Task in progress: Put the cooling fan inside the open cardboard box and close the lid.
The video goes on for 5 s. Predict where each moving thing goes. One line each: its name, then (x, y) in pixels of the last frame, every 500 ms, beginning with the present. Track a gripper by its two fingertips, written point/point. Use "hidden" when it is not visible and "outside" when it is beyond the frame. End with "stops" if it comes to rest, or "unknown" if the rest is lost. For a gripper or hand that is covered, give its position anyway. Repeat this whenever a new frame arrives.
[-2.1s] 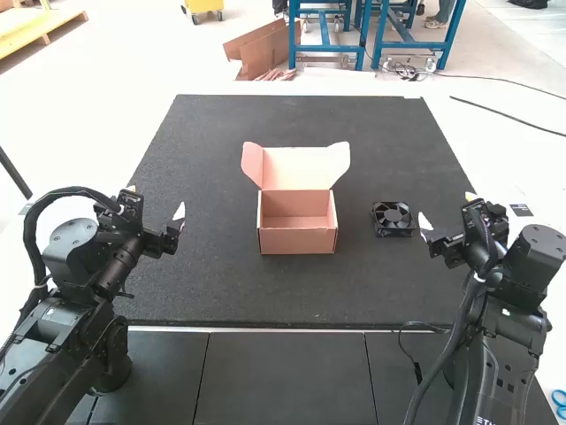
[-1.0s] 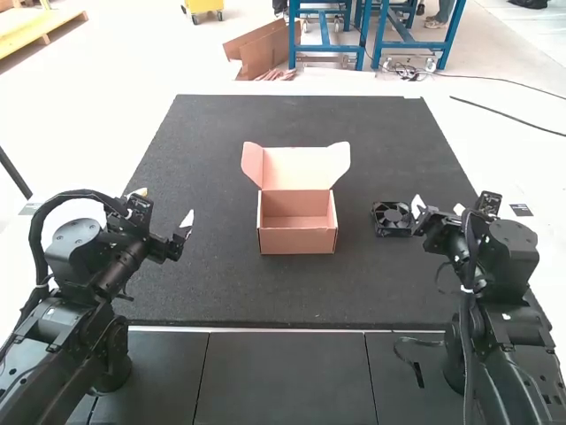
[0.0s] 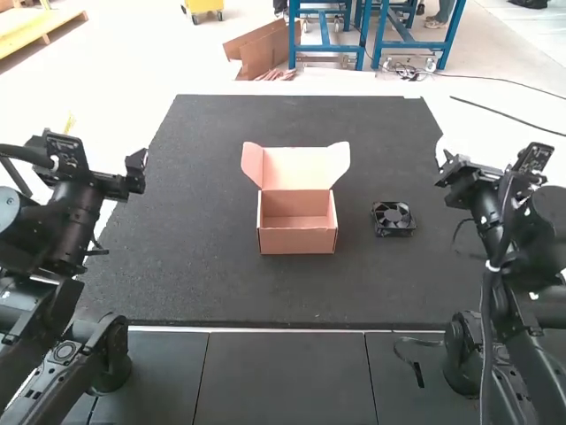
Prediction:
robot's left gripper: (74, 122)/(138, 133) (41, 65)/(112, 72) (90, 84)/(147, 93) (129, 100)/(179, 115) (152, 113)/(198, 130) (151, 125)/(196, 142) (155, 128)/(200, 145) stops
robot's right gripper: (444, 142)/(488, 151) (455, 106)/(506, 116) (445, 102)/(494, 108) (429, 140)/(473, 145) (419, 189)/(459, 187) (422, 213)/(460, 212) (413, 206)/(447, 207) (412, 209)/(445, 210) (407, 212)/(440, 212) (405, 219)/(438, 219) (409, 221)/(437, 221)

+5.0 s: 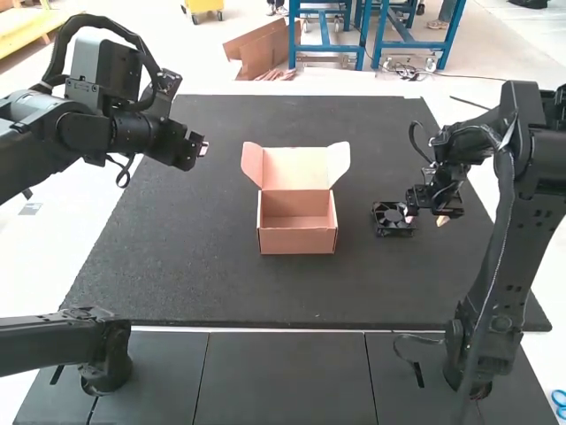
black cooling fan: (393, 219) (393, 219) (395, 219) (404, 217) (402, 201) (367, 191) (332, 180) (302, 183) (278, 188) (293, 198) (295, 207)
robot's left gripper: (157, 129)/(201, 146) (157, 131)/(201, 149) (157, 132)/(201, 149) (155, 140)/(199, 158) (149, 146)/(193, 164) (148, 150)/(192, 169) (151, 155)/(195, 173) (153, 158)/(196, 176) stops
robot's right gripper: (409, 221)/(437, 221) (411, 222)/(411, 222) (411, 222)/(411, 222) (426, 209)/(426, 209) (431, 199)/(431, 199) (404, 189)/(404, 189) (356, 170)/(356, 170) (323, 181)/(323, 181) (300, 185)/(300, 185) (313, 195)/(313, 195) (312, 205)/(312, 205)

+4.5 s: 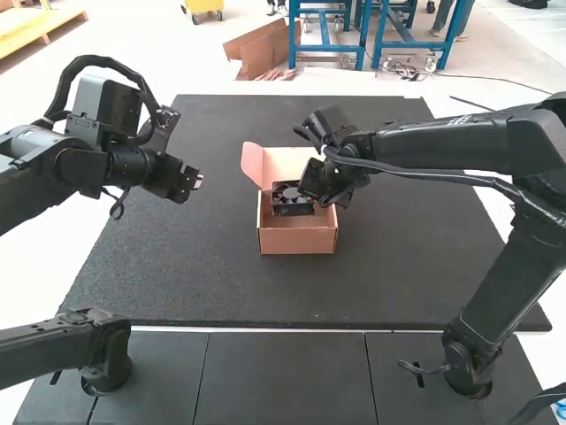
black cooling fan: (293, 198) (295, 207) (297, 215) (299, 222) stops
robot's left gripper: (154, 161)/(197, 179) (154, 161)/(197, 179) (154, 161)/(197, 179) (154, 161)/(197, 179) (160, 152)/(203, 170) (183, 138)/(223, 154) (186, 163)/(225, 172) (187, 150)/(224, 156) (200, 147)/(237, 153) (210, 147)/(246, 153) (209, 148)/(246, 153)
robot's right gripper: (313, 195)/(313, 195) (312, 205)/(312, 205) (311, 210)/(311, 210) (311, 211)/(320, 213) (292, 159)/(320, 175) (338, 154)/(372, 159) (356, 141)/(391, 144) (346, 150)/(379, 153) (339, 144)/(369, 149) (343, 140)/(363, 144) (341, 148)/(360, 151)

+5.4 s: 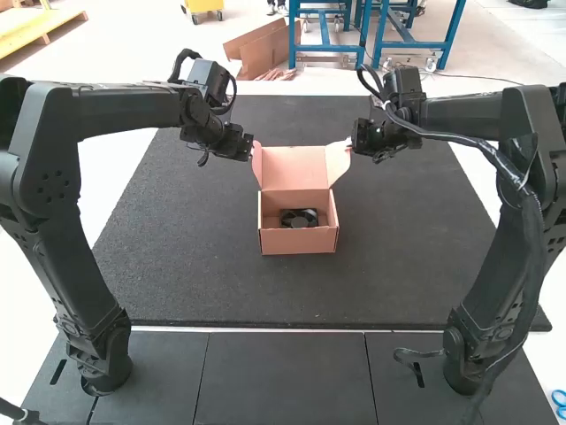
robot's left gripper: (209, 148)/(246, 153) (209, 148)/(246, 154) (209, 148)/(246, 154) (209, 148)/(246, 154) (213, 152)/(249, 157) (226, 157)/(261, 162) (223, 165)/(259, 170) (218, 168)/(254, 173) (218, 173)/(254, 178) (221, 177)/(257, 181) (228, 185)/(263, 188)
robot's right gripper: (346, 146)/(353, 147) (344, 147)/(350, 148) (344, 152)/(346, 152) (335, 152)/(335, 152) (323, 157)/(323, 157) (329, 161)/(329, 161) (334, 174)/(334, 174) (332, 187)/(332, 187) (334, 195)/(334, 195) (334, 198)/(334, 198) (335, 203)/(335, 203)

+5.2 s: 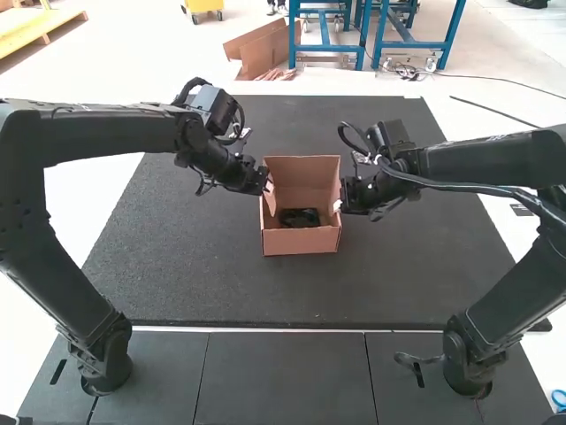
cardboard box with hinged lid: (301, 205) (300, 211) (300, 211) (300, 211) (300, 211) (300, 211) (300, 214) (300, 221) stops
robot's left gripper: (234, 187)/(268, 191) (225, 210)/(259, 215) (212, 213)/(246, 222) (195, 176)/(232, 186) (212, 151)/(248, 160) (254, 147)/(289, 159) (263, 146)/(297, 158) (260, 179)/(293, 191) (265, 202)/(295, 217) (263, 201)/(293, 216) (232, 148)/(268, 157)
robot's right gripper: (336, 209)/(336, 209) (336, 216)/(336, 216) (332, 214)/(345, 214) (326, 209)/(357, 207) (338, 166)/(373, 162) (350, 163)/(386, 159) (355, 160)/(392, 157) (356, 160)/(392, 157) (356, 168)/(392, 166) (356, 173)/(392, 170) (358, 168)/(394, 166)

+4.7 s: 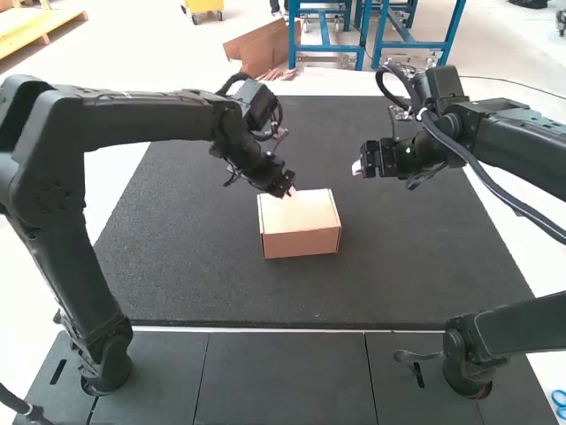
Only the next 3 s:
robot's left gripper: (256, 182)/(289, 195) (214, 133)/(251, 139) (182, 106)/(223, 113) (137, 106)/(186, 113) (109, 133)/(162, 138) (106, 159)/(159, 163) (118, 178)/(169, 182)
robot's right gripper: (356, 172)/(392, 169) (360, 152)/(398, 149) (384, 138)/(425, 141) (404, 144)/(448, 146) (416, 164)/(461, 165) (435, 145)/(485, 146) (428, 176)/(475, 178)

